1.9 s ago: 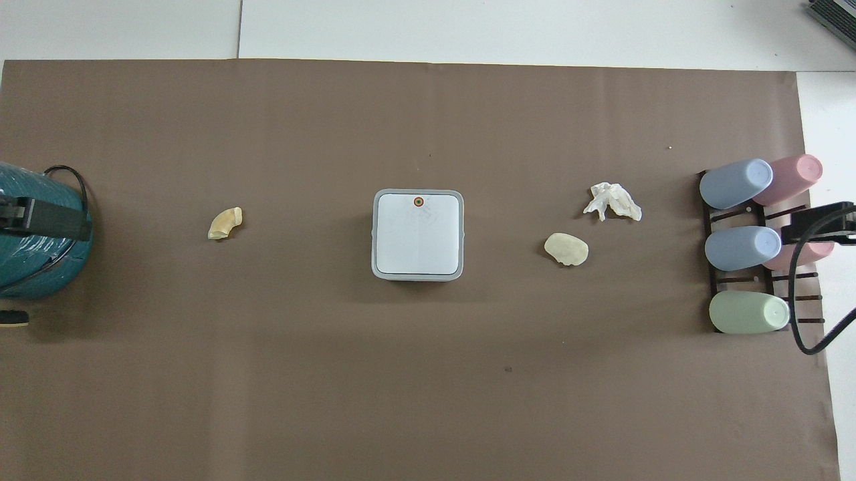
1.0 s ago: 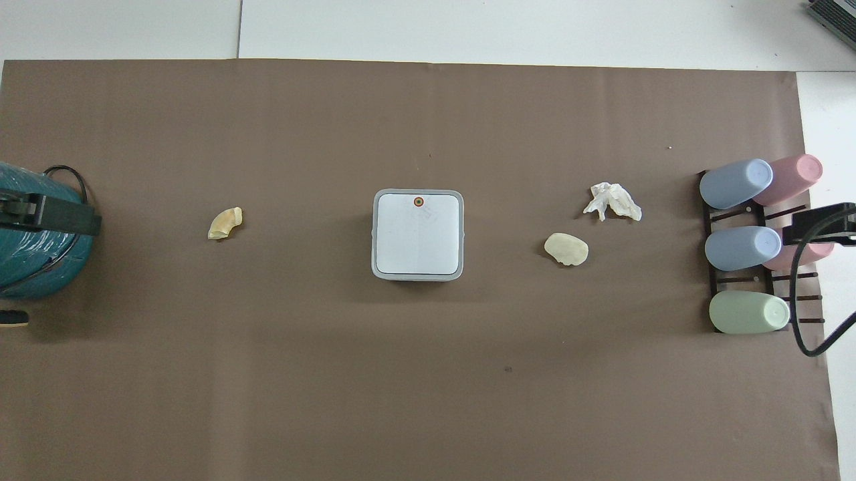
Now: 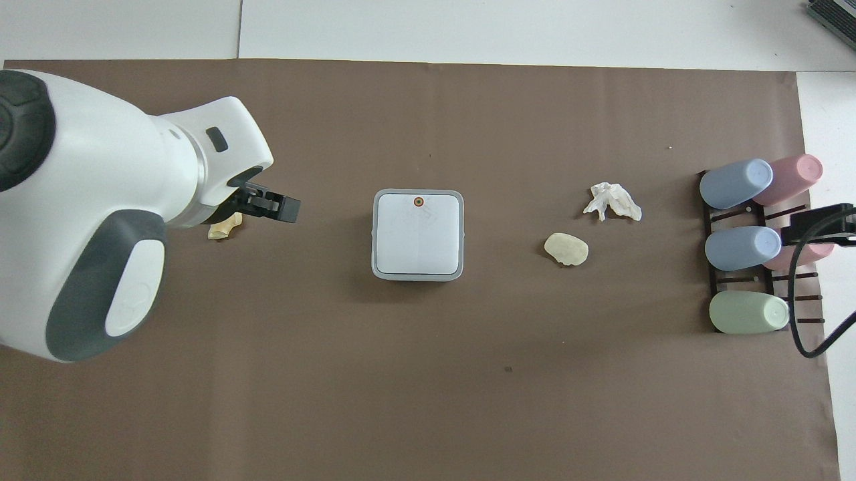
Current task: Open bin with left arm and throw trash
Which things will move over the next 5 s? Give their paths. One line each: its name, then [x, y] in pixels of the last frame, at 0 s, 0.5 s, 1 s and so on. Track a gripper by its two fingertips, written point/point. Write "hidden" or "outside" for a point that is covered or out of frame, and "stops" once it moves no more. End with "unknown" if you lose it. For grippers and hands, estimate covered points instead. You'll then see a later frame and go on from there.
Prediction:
white bin lid: [419, 234] [419, 234] [419, 234] [419, 234] [419, 234] [419, 234] [419, 251] [419, 263] stops
robot's left gripper: [320, 203]/[284, 194] [376, 185]/[375, 185] [406, 183]/[405, 183] [419, 193]/[418, 193] [421, 197]/[420, 197] [419, 198]/[418, 198] [390, 210]/[389, 209] [305, 215]/[305, 215] [245, 197]/[197, 190] [208, 188]/[146, 179] [217, 197]/[164, 190]
robot's right gripper: outside/[788, 237] outside/[788, 237] outside/[789, 238] outside/[789, 238] outside/[789, 238] outside/[788, 238] outside/[784, 234] [757, 192]/[693, 191] [676, 175]/[627, 181] [640, 189]/[600, 206] [636, 198]/[598, 217]

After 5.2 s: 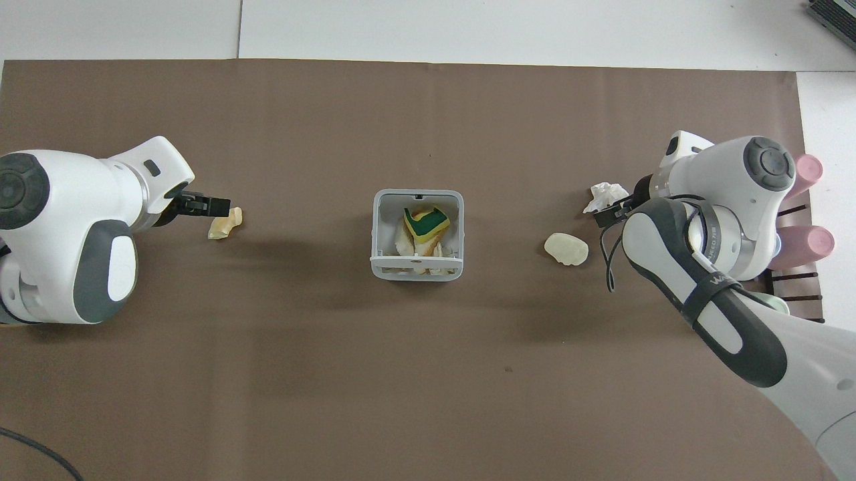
yellowish food scrap: [225, 223] [225, 223] [226, 222] [224, 219] [178, 183] [209, 173] [303, 184] hidden hidden hidden hidden
crumpled white tissue: [613, 202] [602, 202] [601, 198] [582, 184] [452, 197] [421, 217] [420, 224] [420, 226] hidden hidden [413, 227]
robot's left gripper: [221, 205]/[169, 198] [239, 217]/[192, 210] [236, 223]/[209, 219] [213, 210]/[207, 209] [174, 181]/[169, 181] [205, 169]/[200, 168] [307, 178]/[302, 178] [398, 205]/[393, 204] [437, 227]/[407, 220] [437, 229]/[384, 218] [396, 221]/[341, 214]
robot's right gripper: [632, 199]/[598, 216] [610, 205]/[604, 207] [607, 198]/[603, 199] [533, 187]/[529, 186] [441, 213]/[437, 211] [432, 230]/[413, 223] [461, 222]/[414, 202] [579, 192]/[530, 189] [600, 227]/[560, 242] [589, 245]/[559, 258] [576, 248]/[570, 250]

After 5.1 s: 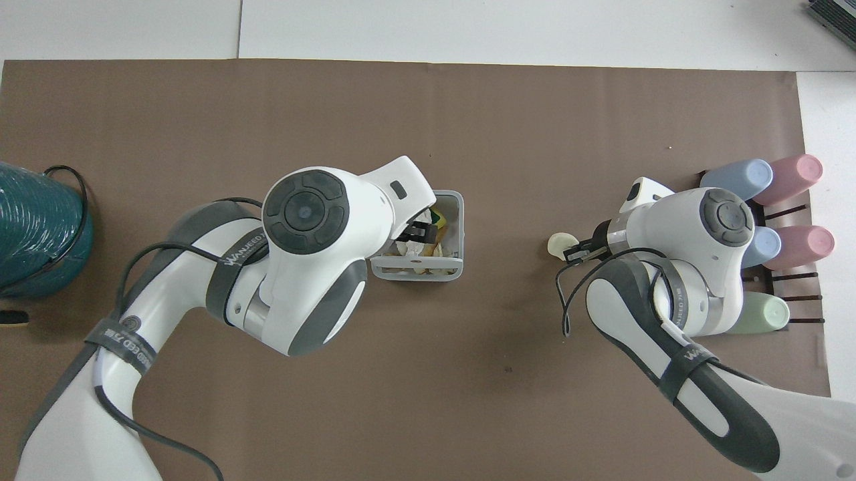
cream oval scrap: [564, 247] [564, 194] [504, 198] [430, 217] [436, 236] stops
robot's left gripper: [364, 206]/[307, 202] [220, 188]/[158, 183] [124, 188]/[53, 182] [111, 216]/[37, 209] [113, 227]/[40, 219] [116, 227]/[43, 219] [115, 227]/[41, 219] [105, 227]/[30, 219] stops
robot's right gripper: [576, 245]/[570, 247] [577, 203]/[574, 203] [459, 205]/[455, 204] [428, 225]/[424, 224] [442, 235]/[412, 227] [474, 219]/[424, 208] [596, 164]/[541, 153] [673, 177]/[610, 161] [786, 200]/[713, 175] [853, 224]/[774, 196] outside/[848, 231]

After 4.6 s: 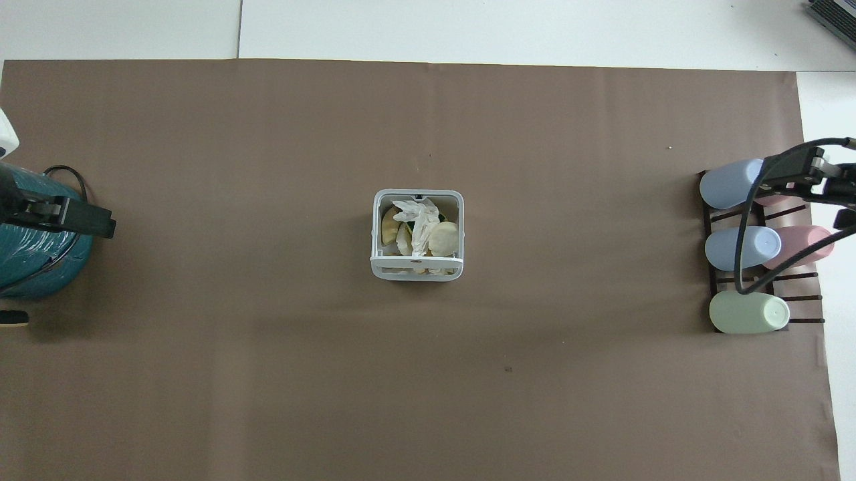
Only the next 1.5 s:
robot's right gripper: outside/[794, 205] outside/[852, 235] outside/[837, 240] outside/[825, 244]

